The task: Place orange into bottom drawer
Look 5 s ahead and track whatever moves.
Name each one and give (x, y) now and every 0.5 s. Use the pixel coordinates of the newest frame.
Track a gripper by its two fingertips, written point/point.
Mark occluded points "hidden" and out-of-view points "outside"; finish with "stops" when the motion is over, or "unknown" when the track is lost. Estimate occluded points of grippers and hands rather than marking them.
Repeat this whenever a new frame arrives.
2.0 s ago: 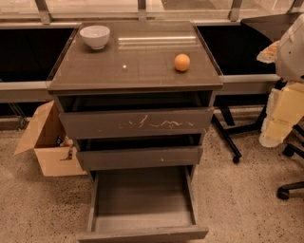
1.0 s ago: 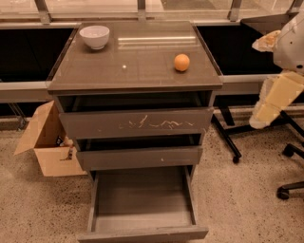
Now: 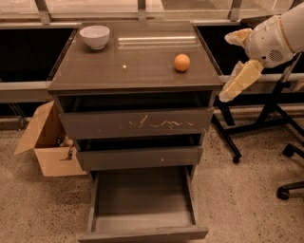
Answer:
orange: (182, 63) (182, 63) (182, 63) (182, 63) (182, 63) (182, 63) (182, 63) (181, 63) (179, 64) (175, 61) (170, 63)
robot gripper: (222, 99)/(226, 38) (220, 98)/(225, 38) (209, 92)/(220, 39) (198, 85)/(214, 41) (189, 82)/(208, 44) (182, 79)/(203, 46) (176, 77)/(198, 46) (173, 72)/(186, 51) (172, 67)/(176, 57) (168, 66)/(172, 52) (163, 69)/(166, 55)

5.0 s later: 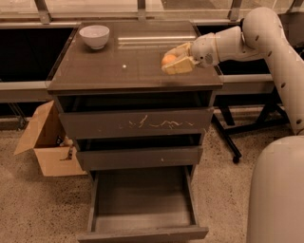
orange: (170, 63) (166, 72) (158, 92) (149, 117) (146, 130) (147, 140) (152, 160) (151, 177) (151, 185) (150, 185) (149, 186)
robot gripper: (163, 69)/(166, 55) (161, 79)/(162, 63) (153, 100)/(153, 83) (143, 125)/(144, 108) (140, 137)/(141, 120) (142, 148)/(142, 130) (148, 168)/(147, 151) (147, 185)/(146, 168) (146, 193)/(147, 178) (146, 192)/(147, 178) (144, 192)/(145, 178)

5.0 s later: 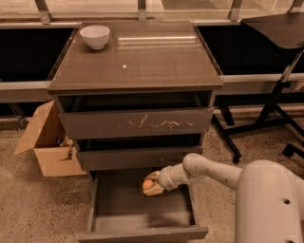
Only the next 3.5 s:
orange: (149, 186) (144, 189) (141, 195) (140, 198) stops
robot gripper: (144, 192)/(145, 178) (140, 195)/(141, 182) (137, 201)/(138, 188) (137, 204)/(138, 192) (136, 207)/(137, 195) (136, 208)/(138, 195) (137, 208)/(138, 195) (145, 215)/(144, 187)

